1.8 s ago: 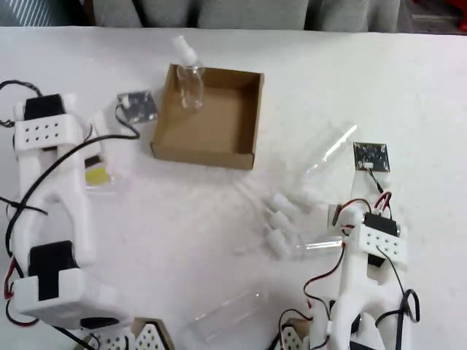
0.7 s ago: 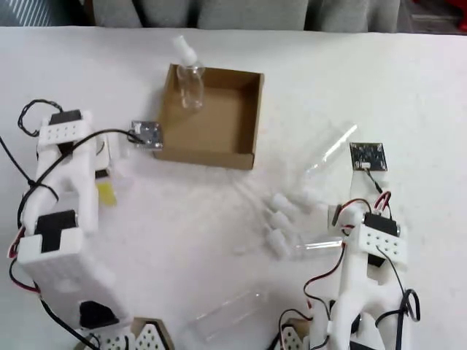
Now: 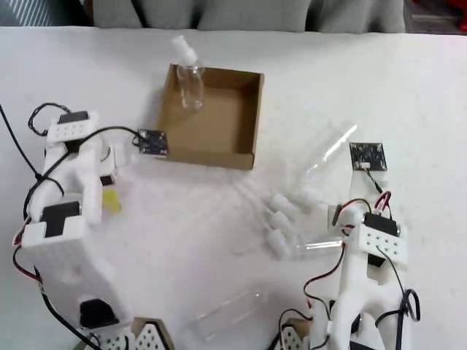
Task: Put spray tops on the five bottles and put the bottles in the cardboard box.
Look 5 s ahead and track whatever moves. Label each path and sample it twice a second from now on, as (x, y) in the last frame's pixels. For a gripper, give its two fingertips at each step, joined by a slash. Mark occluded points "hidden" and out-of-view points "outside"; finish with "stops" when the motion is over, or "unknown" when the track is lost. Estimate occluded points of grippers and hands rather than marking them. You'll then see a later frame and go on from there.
clear plastic bottle: (98, 200) (117, 197) (132, 196) (134, 198) (134, 198) (132, 196) (132, 197) (129, 194) (122, 187) (116, 185) (116, 184)
left gripper: (109, 182)/(120, 211) (118, 184)/(140, 199) (123, 185)/(159, 188) (117, 183)/(169, 181) (115, 185)/(165, 190) (120, 186)/(158, 195) (121, 188)/(156, 195) (116, 189)/(151, 190) (105, 184)/(141, 181) (99, 181)/(136, 176) (99, 180)/(136, 174)
right gripper: (352, 235)/(366, 237) (352, 235)/(366, 237) (352, 235)/(366, 237) (352, 235)/(366, 237) (352, 235)/(366, 237) (352, 235)/(366, 237) (352, 235)/(366, 237) (341, 231)/(357, 231) (307, 233)/(326, 225) (279, 245)/(296, 232) (276, 249)/(290, 236)

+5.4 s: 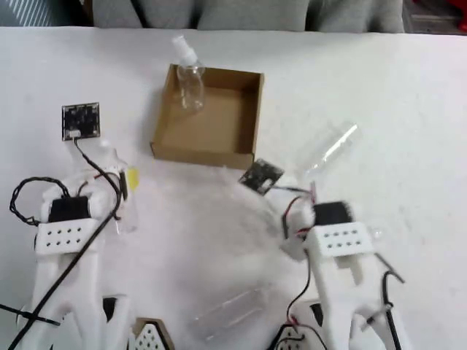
white spray top: hidden hidden hidden hidden hidden hidden hidden (441, 202) (437, 205) (432, 208) (432, 210)
right gripper: (290, 246)/(301, 235) (378, 254)/(382, 241) (400, 257)/(406, 245) (422, 260)/(430, 249) (438, 267)/(447, 255) (450, 268)/(459, 256) (453, 245)/(460, 233) (456, 223)/(462, 211) (449, 218)/(455, 205) (439, 221)/(447, 209) (436, 222)/(445, 209)

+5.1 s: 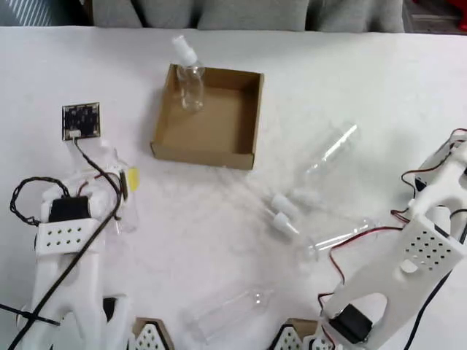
clear plastic bottle: (117, 187) (118, 181) (134, 156) (185, 165) (214, 186) (215, 188) stops
white spray top: (432, 210) (432, 210) hidden hidden (323, 39) (224, 58) (211, 77) (209, 95) (207, 114) (209, 133) (215, 156)
left gripper: (100, 182)/(136, 177) (101, 174)/(139, 170) (115, 140)/(162, 144) (167, 149)/(215, 164) (203, 169)/(239, 188) (205, 171)/(240, 191) (206, 175)/(241, 195) (206, 175)/(240, 196) (206, 175)/(240, 196) (205, 175)/(239, 197) (203, 173)/(238, 193)
right gripper: (436, 222)/(444, 209) (434, 221)/(443, 209) outside outside (297, 48)/(342, 38) (206, 70)/(240, 52) (195, 89)/(226, 71) (194, 106)/(223, 90) (193, 122)/(220, 108) (197, 142)/(220, 127) (200, 157)/(228, 138)

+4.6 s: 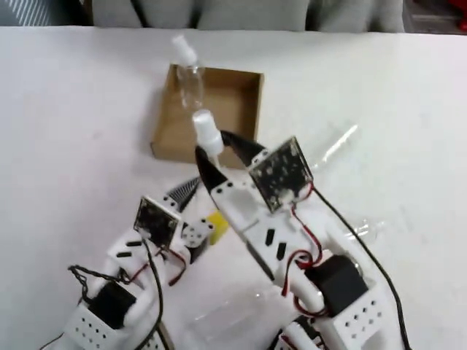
clear plastic bottle: (216, 192) (215, 190) (199, 176) (183, 162) (194, 147) (205, 145) (216, 146) (219, 147) (217, 146) (210, 137) (199, 124)
white spray top: (209, 137) (217, 160) (193, 149) (169, 138) (182, 110) (197, 104) (213, 103) (215, 106) (208, 114) (200, 109) (191, 95)
left gripper: (204, 175)/(239, 197) (202, 173)/(237, 192) (182, 160)/(223, 171) (161, 148)/(209, 151) (173, 129)/(218, 132) (187, 123)/(229, 129) (200, 121)/(241, 130) (202, 120)/(245, 131) (197, 121)/(243, 132) (190, 115)/(234, 123) (181, 103)/(222, 108)
right gripper: (198, 146)/(221, 131) (201, 160)/(229, 140) (230, 168)/(248, 158) (259, 176)/(267, 176) (235, 196)/(242, 195) (230, 193)/(237, 190) (230, 184)/(236, 180) (229, 178)/(235, 174) (228, 173)/(236, 168) (231, 175)/(238, 170) (234, 182)/(241, 179)

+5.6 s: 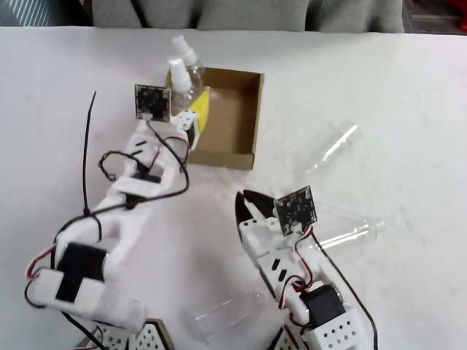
clear plastic bottle: (186, 109) (178, 104) (180, 105) (181, 104) (181, 104) (182, 104) (183, 105) (182, 107) (178, 112) (180, 105) (180, 112)
white spray top: (180, 77) (171, 72) (173, 74) (174, 73) (174, 73) (177, 73) (179, 74) (179, 76) (174, 80) (176, 69) (176, 79)
left gripper: (170, 89)/(208, 90) (162, 85)/(197, 85) (164, 86)/(198, 85) (165, 85)/(199, 83) (166, 85)/(199, 83) (166, 85)/(202, 86) (166, 86)/(204, 87) (167, 87)/(204, 88) (165, 87)/(201, 90) (165, 88)/(214, 99) (165, 89)/(218, 103)

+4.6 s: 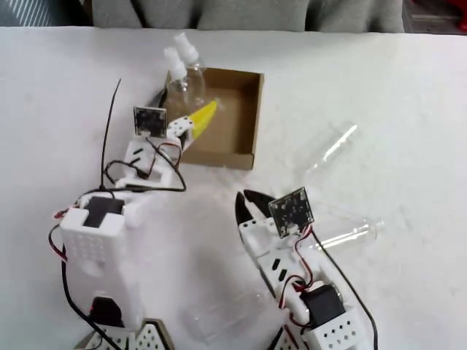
clear plastic bottle: (181, 104) (180, 114) stops
white spray top: (176, 66) (176, 82) stops
left gripper: (165, 88)/(217, 101) (166, 90)/(218, 103) (163, 102)/(216, 115) (143, 120)/(179, 129) (123, 138)/(141, 143) (138, 173)/(149, 183) (177, 220)/(187, 239) (216, 267)/(226, 295) (230, 286)/(241, 319) (228, 286)/(241, 320) (227, 289)/(240, 319)
right gripper: (239, 192)/(244, 190) (239, 192)/(244, 190) (239, 192)/(244, 190) (253, 188)/(258, 186) (267, 184)/(272, 182) (300, 187)/(307, 186) (348, 194)/(354, 195) (395, 202)/(402, 205) (412, 204)/(420, 208) (410, 203)/(417, 207) (409, 203)/(416, 206)

